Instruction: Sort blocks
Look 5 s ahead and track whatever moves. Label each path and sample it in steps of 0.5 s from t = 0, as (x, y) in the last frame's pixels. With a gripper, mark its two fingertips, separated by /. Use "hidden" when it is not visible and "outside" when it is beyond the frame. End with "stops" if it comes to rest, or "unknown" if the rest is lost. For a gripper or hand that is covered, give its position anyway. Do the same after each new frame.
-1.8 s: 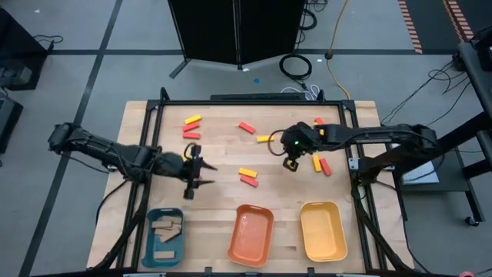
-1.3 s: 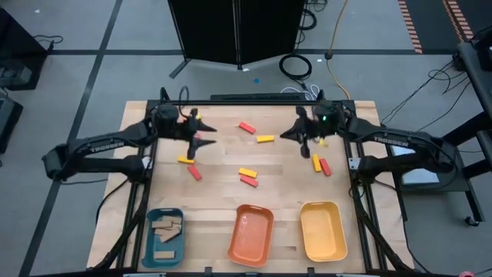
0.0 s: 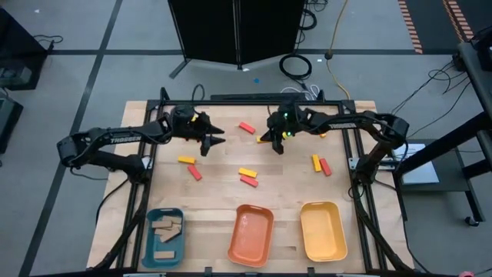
red block: hidden hidden hidden (191, 135) (191, 136) (199, 145) (219, 148) (238, 138) stops
robot's left gripper: (224, 133)/(225, 141) (204, 131)/(207, 140) (191, 132)/(193, 140) (193, 131)/(194, 139) (194, 135)/(193, 143) (201, 141)/(201, 143) (223, 161)/(223, 161) (232, 133)/(232, 137) (233, 122)/(232, 132) (237, 129)/(235, 139) (235, 134)/(234, 138)
robot's right gripper: (260, 140)/(260, 140) (256, 152)/(256, 152) (255, 159)/(255, 159) (255, 159)/(255, 159) (255, 159)/(255, 159) (255, 159)/(255, 159) (257, 155)/(257, 155) stops

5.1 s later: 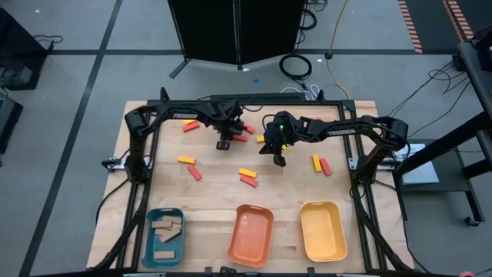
red block: (238, 138) (245, 149) (242, 187) (248, 209) (250, 220) (251, 232) (250, 236) stops
robot's left gripper: (233, 135)/(233, 138) (239, 148)/(237, 152) (237, 183)/(234, 187) (244, 205)/(241, 208) (249, 221)/(245, 224) (251, 221)/(245, 226) (251, 209)/(245, 215) (229, 168)/(226, 177) (196, 125)/(199, 132) (203, 149)/(201, 157) (203, 164)/(198, 172)

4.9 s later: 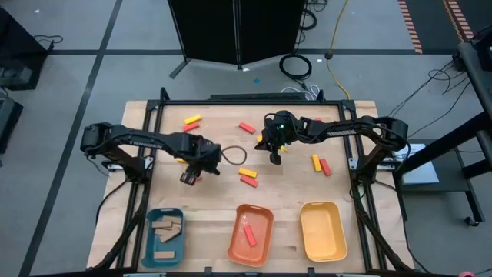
red block: (194, 172) hidden hidden hidden hidden (240, 208) (244, 212) (246, 218) (250, 223) stops
robot's left gripper: (204, 161)/(200, 170) (199, 169)/(195, 176) (197, 171)/(193, 177) (200, 171)/(198, 174) (219, 182)/(217, 185) (244, 210)/(242, 214) (252, 215)/(248, 220) (253, 211)/(247, 218) (242, 190)/(238, 197) (233, 155)/(231, 159) (240, 139)/(240, 143)
robot's right gripper: (255, 148)/(255, 148) (262, 160)/(262, 160) (262, 168)/(262, 168) (256, 172)/(256, 172) (257, 173)/(257, 173) (257, 174)/(257, 174) (258, 178)/(258, 178) (257, 178)/(257, 178) (263, 165)/(263, 165) (296, 156)/(296, 156) (323, 158)/(324, 157)

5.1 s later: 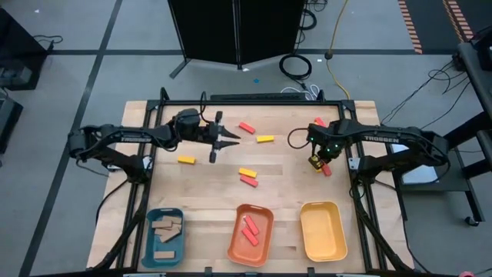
red block: (325, 167) (325, 167) (325, 167) (325, 167) (325, 167) (325, 167) (325, 167) (325, 167) hidden hidden (285, 142)
robot's left gripper: (240, 139)/(240, 143) (246, 146)/(244, 153) (260, 174)/(258, 180) (255, 192)/(252, 198) (247, 204)/(244, 210) (243, 210)/(240, 216) (246, 180)/(243, 186) (246, 157)/(243, 164) (245, 157)/(242, 164) (245, 157)/(242, 163) (248, 150)/(247, 156)
robot's right gripper: (324, 160)/(327, 158) (326, 173)/(334, 167) (324, 172)/(332, 166) (324, 172)/(331, 167) (324, 172)/(331, 166) (324, 172)/(331, 167) (324, 172)/(332, 167) (330, 171)/(333, 170) (332, 168)/(335, 166) (320, 153)/(323, 151) (288, 145)/(290, 142)

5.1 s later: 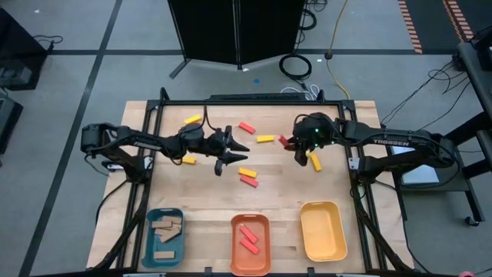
red block: (285, 142) (274, 165) (264, 167) (263, 159) (262, 156) (262, 156) (259, 156) (252, 189) (250, 222) (245, 240) (238, 257)
robot's left gripper: (249, 151)/(248, 157) (251, 154)/(251, 161) (262, 160)/(261, 171) (261, 149)/(263, 165) (265, 146)/(267, 162) (266, 149)/(267, 158) (266, 152)/(266, 157) (256, 186)/(256, 191) (252, 227)/(251, 231) (255, 235)/(253, 242) (253, 224)/(251, 235)
robot's right gripper: (285, 147)/(286, 144) (275, 171)/(274, 167) (264, 172)/(263, 168) (261, 164)/(261, 160) (261, 161)/(261, 157) (261, 162)/(261, 158) (261, 164)/(261, 155) (272, 164)/(271, 154) (274, 169)/(274, 160) (276, 179)/(275, 170) (276, 181)/(275, 172)

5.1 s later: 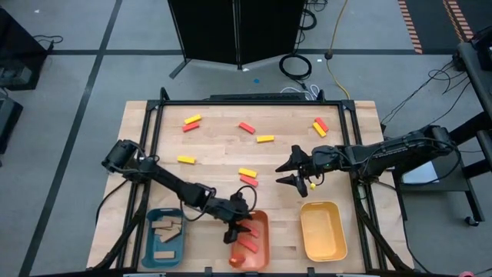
red block: (248, 244) (243, 232) (243, 226) (244, 224) (244, 223) (245, 222) stops
red block: (250, 230) (247, 221) (246, 216) (245, 215) (245, 215) (245, 214) stops
red block: (237, 260) hidden hidden hidden hidden hidden (245, 208) stops
orange tray: (249, 240) (242, 236) (242, 232) (243, 229) (244, 229) (245, 228) (246, 227) stops
robot's left gripper: (252, 220)/(251, 231) (254, 213)/(254, 224) (255, 205)/(255, 217) (257, 195)/(256, 207) (253, 191)/(252, 202) (249, 198)/(249, 205) (244, 199)/(244, 200) (244, 194)/(244, 195) (244, 196)/(244, 199) (246, 191)/(245, 198) (239, 170)/(239, 177)

